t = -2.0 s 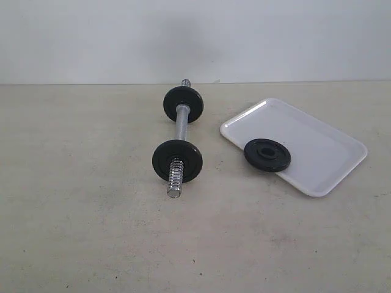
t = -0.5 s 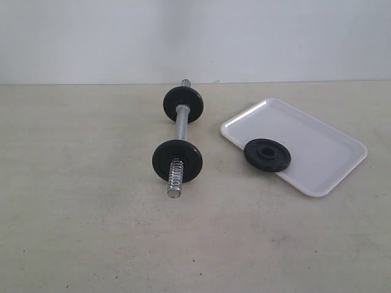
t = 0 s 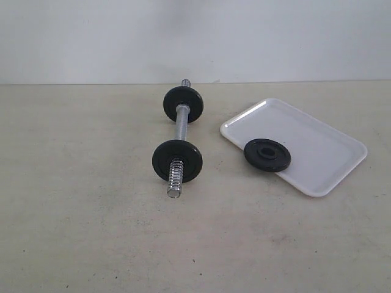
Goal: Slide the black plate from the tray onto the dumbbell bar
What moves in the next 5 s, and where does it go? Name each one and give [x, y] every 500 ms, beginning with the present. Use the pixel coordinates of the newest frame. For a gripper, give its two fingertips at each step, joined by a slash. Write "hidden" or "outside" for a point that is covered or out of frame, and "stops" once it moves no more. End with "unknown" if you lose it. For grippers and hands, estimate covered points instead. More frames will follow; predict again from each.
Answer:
robot's left gripper: outside outside [68, 89]/[71, 90] [70, 61]/[72, 62] [140, 56]/[140, 59] [172, 106]/[172, 109] [167, 86]/[168, 87] [179, 95]/[181, 95] [178, 103]/[190, 102] [171, 112]/[196, 107] [169, 124]/[193, 119]
robot's right gripper: outside outside [371, 85]/[374, 85] [374, 76]/[377, 76] [358, 113]/[360, 112] [354, 113]/[356, 112] stops

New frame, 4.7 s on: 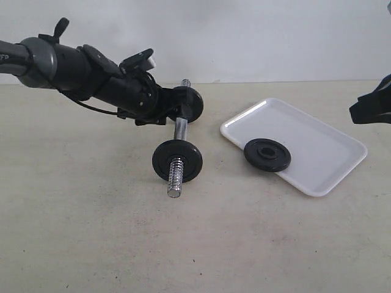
dumbbell with chrome bar: [180, 136] [180, 136] [181, 135] [182, 134] [177, 136] [162, 142] [147, 148] [118, 178] [91, 206] [100, 207] [112, 197]
robot's left gripper: [170, 120]/[195, 115] [170, 124]/[195, 118] [182, 125]/[203, 121] [188, 127]/[199, 126] [192, 130]/[202, 126] [178, 133]/[188, 130] [157, 140]/[168, 137] [126, 159]/[138, 159] [102, 189]/[115, 188] [105, 190]/[119, 186] [113, 174]/[126, 166]
robot's right gripper: [352, 115]/[355, 115] [352, 115]/[355, 115] [352, 115]/[355, 115] [352, 115]/[355, 115] [352, 115]/[355, 115] [352, 115]/[354, 115] [352, 115]/[354, 115] [351, 117]/[353, 117] [350, 122]/[352, 121] [349, 125]/[352, 124] [349, 126]/[352, 125]

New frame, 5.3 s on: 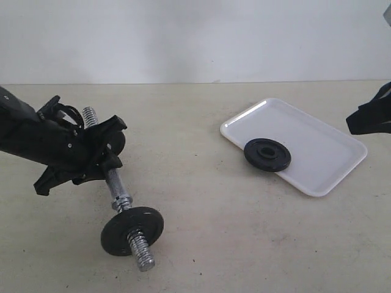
dumbbell with chrome bar: [119, 189] [130, 175] [128, 174] [127, 175] [128, 176] [127, 178] [127, 179] [127, 180] [125, 185] [143, 170] [171, 148]
robot's left gripper: [110, 170]/[122, 160] [111, 169]/[118, 155] [109, 167]/[116, 153] [108, 168]/[115, 154] [109, 170]/[116, 156] [109, 171]/[117, 157] [109, 171]/[117, 157] [109, 172]/[117, 158] [111, 177]/[120, 163] [108, 155]/[120, 135] [103, 148]/[120, 133]
robot's right gripper: [349, 126]/[352, 126] [349, 126]/[352, 126] [349, 126]/[352, 125] [334, 147]/[336, 146] [224, 204]/[226, 203] [210, 201]/[212, 200] [197, 209]/[199, 207] [192, 202]/[194, 201] [192, 204]/[194, 203] [191, 209]/[193, 208] [192, 200]/[194, 198]

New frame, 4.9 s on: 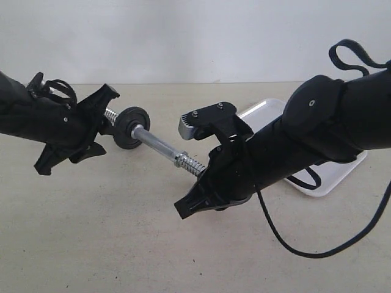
dumbbell with chrome bar: [167, 151] [183, 137] [189, 131] [188, 134] [187, 137] [186, 139] [184, 138] [180, 137] [175, 135] [171, 134] [171, 134]
robot's left gripper: [105, 151]/[121, 134] [94, 129]/[115, 129] [119, 88]/[125, 110] [165, 105]/[162, 126] [171, 113]/[164, 131] [183, 124]/[174, 143] [184, 132]/[176, 149] [180, 131]/[180, 143] stops
robot's right gripper: [192, 202]/[194, 200] [165, 158]/[168, 157] [172, 155]/[174, 154] [196, 218]/[197, 216] [203, 219]/[205, 217] [202, 216]/[203, 214] [202, 215]/[203, 213] [202, 212]/[203, 210] [234, 153]/[234, 153] [249, 105]/[249, 105] [255, 122]/[255, 122]

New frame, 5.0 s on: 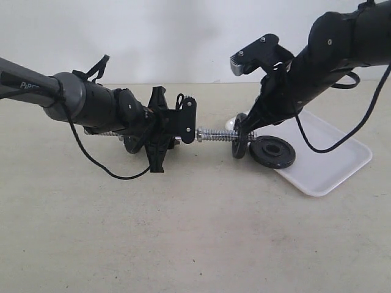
dumbbell with chrome bar: [171, 134] [171, 134] [170, 134] [168, 132] [165, 132] [167, 134] [169, 132] [167, 129] [166, 126] [166, 122] [157, 135]
robot's left gripper: [180, 131]/[180, 143] [180, 131]/[180, 143] [180, 131]/[180, 142] [177, 130]/[177, 141] [175, 127]/[178, 138] [177, 130]/[181, 141] [176, 129]/[181, 139] [176, 126]/[182, 135] [176, 118]/[183, 127] [176, 107]/[184, 116] [169, 127]/[176, 137]
robot's right gripper: [255, 122]/[255, 122] [264, 128]/[264, 128] [244, 131]/[244, 131] [223, 133]/[223, 133] [208, 136]/[208, 136] [207, 139]/[207, 139] [228, 103]/[228, 103] [258, 86]/[258, 86] [273, 87]/[273, 87] [284, 87]/[284, 87] [284, 97]/[284, 97]

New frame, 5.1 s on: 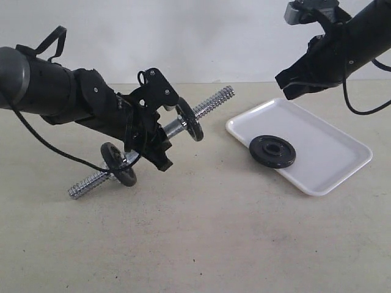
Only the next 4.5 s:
dumbbell with chrome bar: [153, 142] [140, 157] [127, 173] [118, 183] [114, 185] stops
robot's left gripper: [166, 132]/[173, 142] [151, 151]/[158, 160] [141, 168]/[149, 177] [131, 176]/[139, 185] [128, 174]/[136, 184] stops
robot's right gripper: [284, 96]/[284, 96] [288, 84]/[288, 84] [290, 98]/[290, 98] [278, 120]/[278, 120] [281, 144]/[281, 144] [278, 150]/[278, 150] [275, 170]/[275, 170] [279, 181]/[279, 181] [281, 178]/[281, 178] [260, 170]/[260, 170]

